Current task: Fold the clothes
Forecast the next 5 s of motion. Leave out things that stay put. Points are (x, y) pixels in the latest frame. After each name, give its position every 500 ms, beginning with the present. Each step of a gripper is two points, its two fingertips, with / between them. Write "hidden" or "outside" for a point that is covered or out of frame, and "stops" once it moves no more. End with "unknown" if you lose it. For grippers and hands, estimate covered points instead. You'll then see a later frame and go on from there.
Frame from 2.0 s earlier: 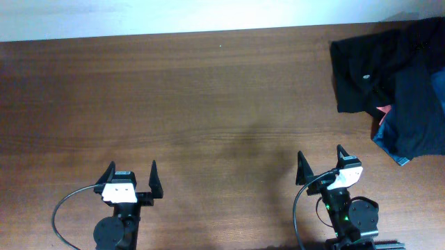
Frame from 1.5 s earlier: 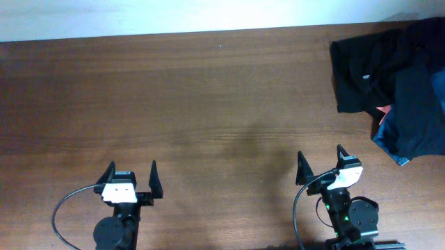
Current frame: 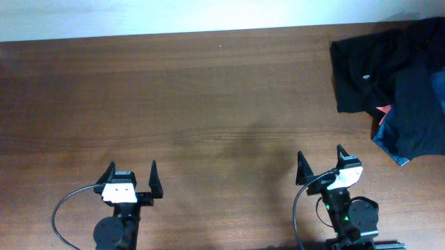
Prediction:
dark teal garment: (419, 113) (419, 113) (419, 113) (419, 113) (419, 113) (419, 113) (419, 113) (419, 113) (418, 111) (416, 104) (363, 110)
robot's right gripper: (302, 152)/(336, 148) (302, 152)/(336, 148) (303, 150)/(335, 144) (378, 104)/(433, 110) (405, 37)/outside outside (437, 119)/outside (423, 133)/(436, 163) (417, 144)/(417, 144) (415, 110)/(415, 110) (373, 53)/(373, 53)

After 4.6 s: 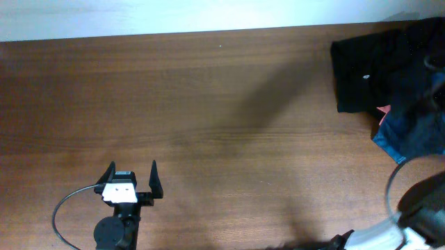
dark teal garment: (416, 103) (350, 112) (285, 120) (270, 120) (268, 118) (262, 119) (249, 126) (236, 133) (229, 137) stops
robot's left gripper: (115, 163)/(153, 162) (115, 163)/(153, 162) (115, 163)/(153, 162) (115, 163)/(153, 162) (115, 163)/(153, 162) (115, 163)/(153, 162) (115, 163)/(153, 162) (115, 163)/(153, 162) (115, 163)/(153, 162) (117, 161)/(156, 161) (146, 165)/(178, 169)
robot's right gripper: (419, 90)/(419, 90) (351, 59)/(351, 59) (281, 97)/(281, 97) (307, 52)/(307, 52) (283, 70)/(283, 70) (246, 92)/(246, 92) (202, 120)/(203, 119) (185, 138)/(203, 107) (257, 90)/(292, 81) (286, 106)/(321, 105) (289, 116)/(323, 116)

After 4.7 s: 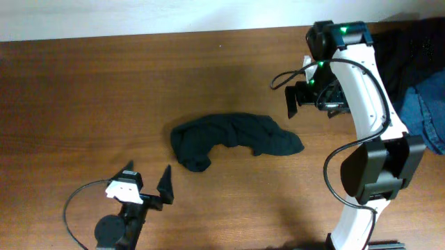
robot's left gripper: (135, 162)/(169, 166) (143, 153)/(178, 157) (191, 125)/(210, 129) (233, 121)/(250, 131) (219, 122)/(239, 127) (223, 121)/(236, 123) (221, 125)/(236, 128) (227, 127)/(228, 127) (218, 115)/(218, 115) (200, 107)/(200, 107) (188, 108)/(209, 109)
robot's right gripper: (290, 117)/(325, 117) (288, 114)/(319, 114) (295, 110)/(325, 108) (294, 110)/(326, 108) (294, 111)/(326, 108) (294, 111)/(326, 109) (294, 111)/(327, 109) (294, 112)/(327, 109) (294, 111)/(326, 109) (289, 113)/(321, 111) (271, 121)/(296, 117)

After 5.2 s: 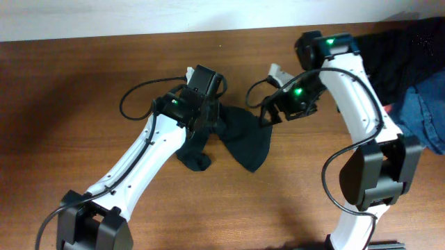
robot's left gripper: (189, 109)/(211, 110) (195, 112)/(217, 113) (196, 112)/(218, 112) (196, 108)/(220, 108) (198, 112)/(220, 112) (195, 112)/(208, 111) (192, 112)/(204, 112) (187, 113)/(206, 111) (204, 115)/(213, 114) (210, 113)/(210, 113) (185, 107)/(185, 107)
robot's right gripper: (261, 125)/(284, 118) (249, 134)/(267, 127) (245, 130)/(245, 130) (244, 133)/(244, 132) (251, 128)/(251, 128) (252, 128)/(252, 128) (254, 131)/(254, 131) (254, 131)/(255, 131) (253, 132)/(256, 131) (255, 132)/(256, 132) (257, 133)/(257, 133)

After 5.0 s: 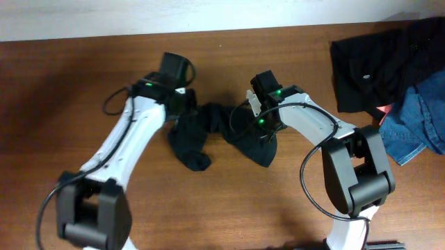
dark teal garment: (221, 133) (220, 133) (219, 133) (216, 131) (212, 129) (203, 126) (195, 124) stops
robot's left gripper: (185, 107)/(185, 107) (177, 104)/(177, 104) (164, 107)/(164, 107) (145, 103)/(145, 103) (135, 87)/(135, 87) (117, 77)/(117, 77) (126, 78)/(126, 78) (127, 79)/(127, 79) stops
robot's right gripper: (257, 133)/(257, 133) (257, 133)/(257, 133) (260, 136)/(260, 136) (264, 137)/(264, 137) (271, 134)/(271, 134) (283, 132)/(294, 129) (270, 136)/(287, 132) (237, 150)/(248, 144) (233, 162)/(242, 155) (230, 161)/(238, 154) (229, 165)/(238, 156)

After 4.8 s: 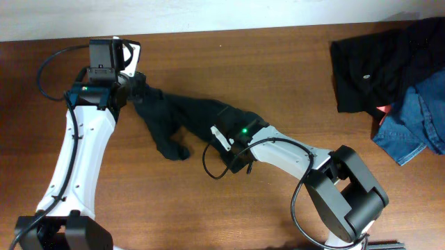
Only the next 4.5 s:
robot's left gripper: (127, 80)/(129, 80) (127, 83)/(130, 83) (129, 93)/(140, 93) (125, 91)/(148, 97) (127, 91)/(145, 100) (129, 90)/(145, 99) (133, 89)/(141, 94) (132, 89)/(134, 90) (129, 87)/(137, 91) (130, 91)/(134, 93)

